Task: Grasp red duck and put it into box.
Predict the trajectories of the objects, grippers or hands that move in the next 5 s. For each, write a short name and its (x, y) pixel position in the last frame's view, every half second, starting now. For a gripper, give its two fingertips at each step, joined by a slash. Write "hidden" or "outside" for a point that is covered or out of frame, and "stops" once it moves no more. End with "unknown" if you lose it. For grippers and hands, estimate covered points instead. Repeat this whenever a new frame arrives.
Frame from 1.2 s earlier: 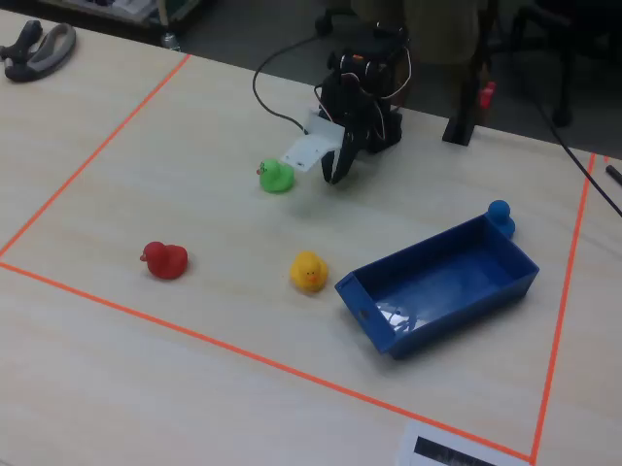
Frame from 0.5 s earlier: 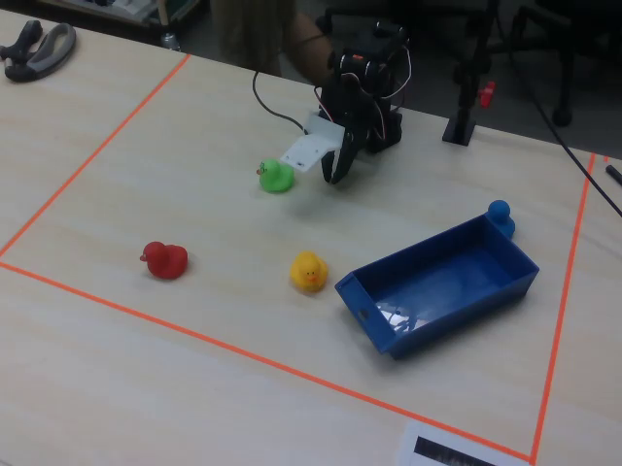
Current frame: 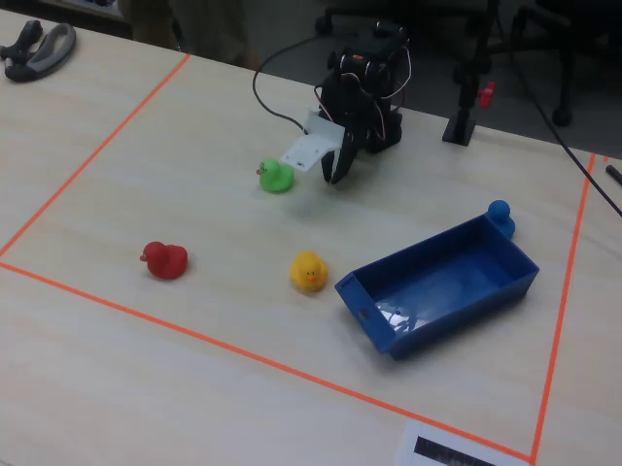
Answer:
gripper: (330, 182)/(330, 182) (333, 183)/(333, 183) (333, 183)/(333, 183) (310, 172)/(322, 178) (245, 162)/(270, 179) (203, 190)/(229, 209) (155, 187)/(177, 210) (155, 199)/(184, 230) (128, 213)/(155, 244) (123, 224)/(146, 256) (139, 243)/(162, 272)

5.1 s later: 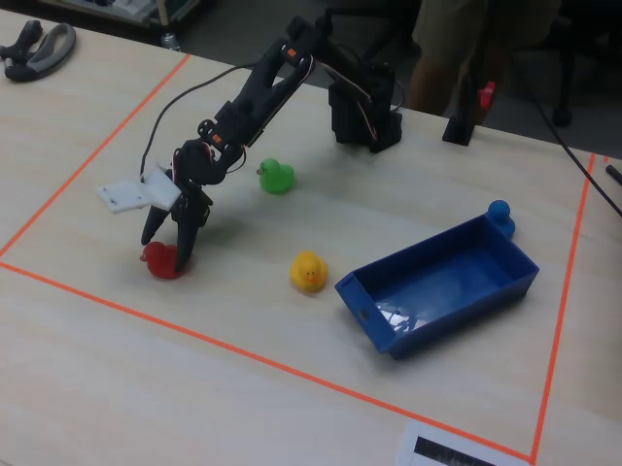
red rubber duck: (165, 260) (164, 260) (160, 257) (207, 239) (335, 208) (411, 219) (446, 251) (452, 264) (459, 277) stops
gripper: (143, 247)/(166, 276) (145, 253)/(168, 283) (149, 259)/(156, 268) (159, 239)/(162, 243) (337, 202)/(343, 204) (425, 240)/(433, 242) (445, 254)/(458, 258) (418, 224)/(464, 236) (289, 163)/(327, 177) (301, 188)/(338, 203) (324, 185)/(355, 200)

